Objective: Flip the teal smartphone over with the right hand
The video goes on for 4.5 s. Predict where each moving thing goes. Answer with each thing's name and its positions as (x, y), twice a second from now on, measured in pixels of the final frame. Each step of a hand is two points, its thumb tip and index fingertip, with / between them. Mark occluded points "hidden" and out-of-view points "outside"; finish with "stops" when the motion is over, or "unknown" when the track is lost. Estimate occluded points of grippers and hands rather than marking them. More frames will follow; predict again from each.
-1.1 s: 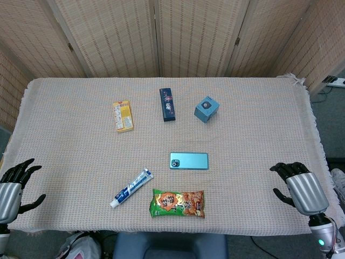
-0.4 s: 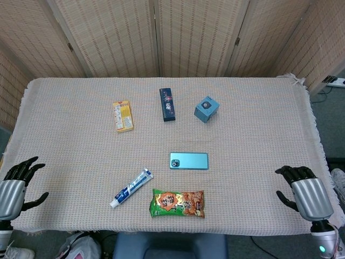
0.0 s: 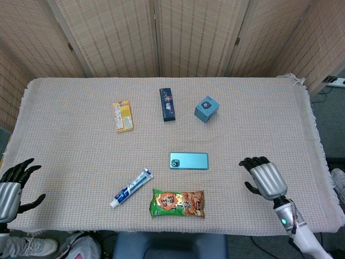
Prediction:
teal smartphone: (189, 161) (189, 161) (189, 161) (189, 161) (189, 161) (188, 160) (190, 163) (193, 159) (193, 151) (194, 149)
left robot hand: (45, 195)/(41, 166) (36, 199)/(30, 170) (31, 200)/(25, 171) (29, 200)/(23, 171) (30, 199)/(23, 171) (29, 200)/(22, 172) (28, 200)/(21, 172) (27, 201)/(20, 172) (26, 200)/(19, 172) (29, 198)/(22, 170)
right robot hand: (245, 182)/(239, 165) (212, 169)/(206, 153) (199, 169)/(191, 152) (198, 170)/(190, 153) (197, 170)/(189, 153) (196, 169)/(188, 151) (199, 172)/(191, 155) (202, 165)/(195, 153) (207, 157)/(198, 142) (229, 156)/(221, 136)

